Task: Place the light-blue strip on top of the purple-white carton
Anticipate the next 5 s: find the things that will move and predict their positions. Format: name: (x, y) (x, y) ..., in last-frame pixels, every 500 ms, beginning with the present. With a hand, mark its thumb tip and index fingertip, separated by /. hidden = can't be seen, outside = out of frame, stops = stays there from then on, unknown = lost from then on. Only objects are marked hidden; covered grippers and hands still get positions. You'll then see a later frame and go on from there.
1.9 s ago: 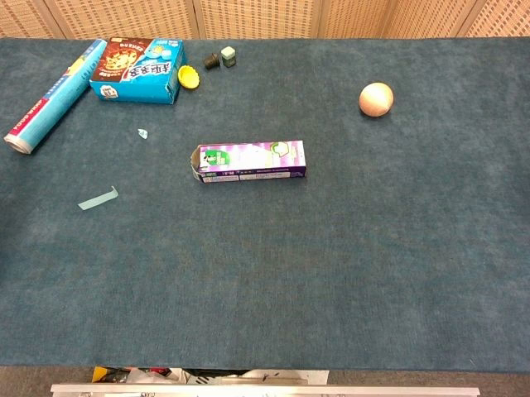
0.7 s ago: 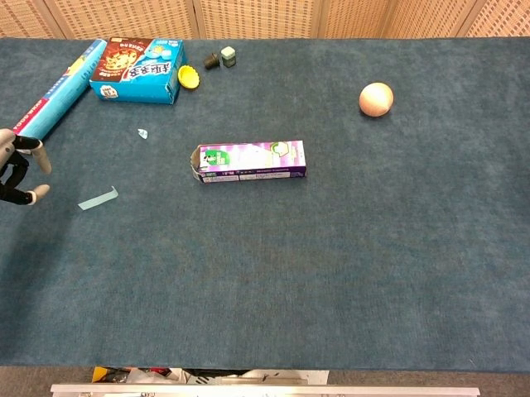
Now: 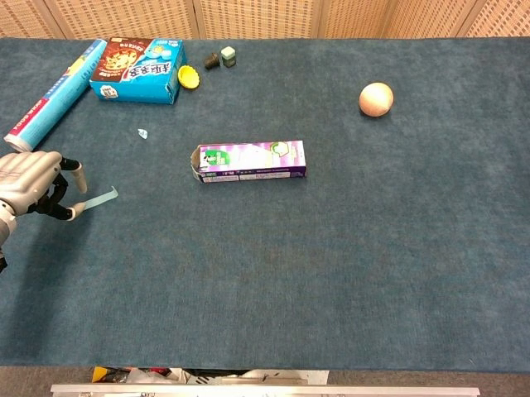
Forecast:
light-blue strip: (99, 199) (99, 199) (99, 199) (99, 199) (99, 198) (99, 196) (126, 164) (161, 150) (189, 154) (200, 152) (205, 152)
left robot hand: (83, 205)/(84, 191) (87, 208)/(86, 196) (89, 208)/(88, 198) (91, 209)/(88, 200) (91, 205)/(89, 198) (92, 201)/(91, 196) (116, 168)/(115, 164) (150, 149)/(149, 145) (180, 152)/(180, 147) (191, 150)/(192, 146) (197, 151)/(198, 147)

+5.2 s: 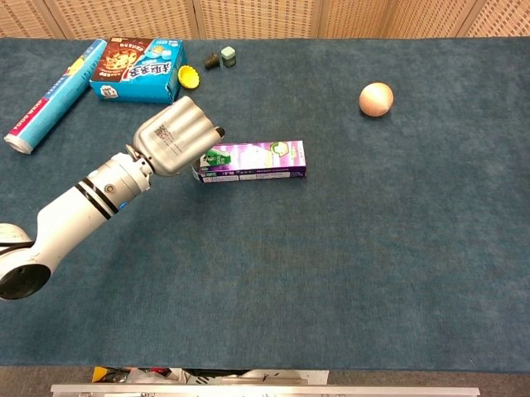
left robot hand: (200, 154)/(201, 150) (204, 156)/(205, 152) (202, 161)/(217, 152) (197, 165)/(227, 147) (159, 150)/(184, 109) (95, 124)/(104, 78) (36, 122)/(38, 77) outside outside outside outside
right robot hand: outside outside outside outside outside (477, 78)/(441, 22) (395, 57)/(341, 45) (323, 87)/(277, 87) (284, 112)/(246, 119) (259, 136)/(230, 144) (248, 145)/(225, 153)

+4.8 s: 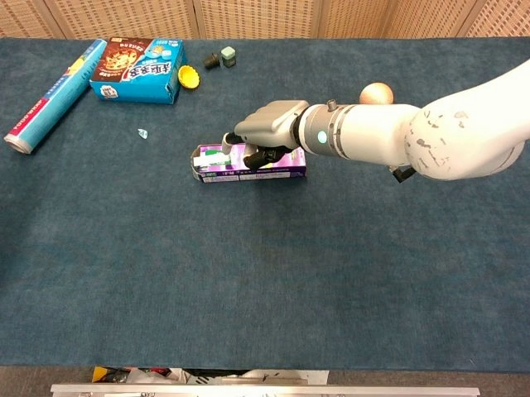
right robot hand: (250, 145)/(226, 153) (246, 146)/(224, 154) (253, 144)/(233, 156) (255, 146)/(234, 156) (261, 148)/(239, 157) (261, 148)/(239, 157) (262, 150)/(239, 158) (258, 147)/(236, 155) (258, 147)/(237, 156) (260, 149)/(238, 158) (261, 151)/(238, 160)

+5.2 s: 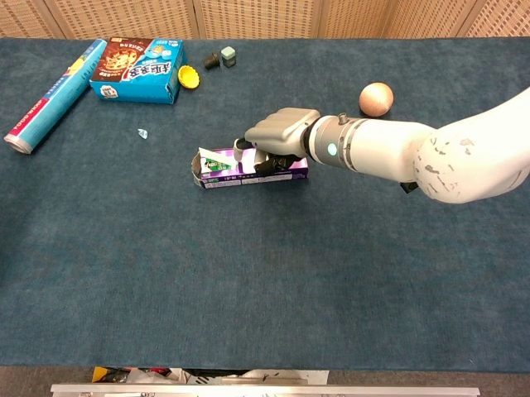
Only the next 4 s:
light-blue strip: (218, 157) (218, 158) (217, 159) (216, 160) (214, 160) (209, 165) stops
right robot hand: (260, 151)/(238, 160) (259, 153)/(237, 161) (258, 155)/(235, 164) (257, 156)/(234, 165) (249, 156)/(227, 164) (248, 157)/(225, 165) (245, 155)/(223, 163) (277, 124)/(250, 130) (390, 88)/(372, 69)

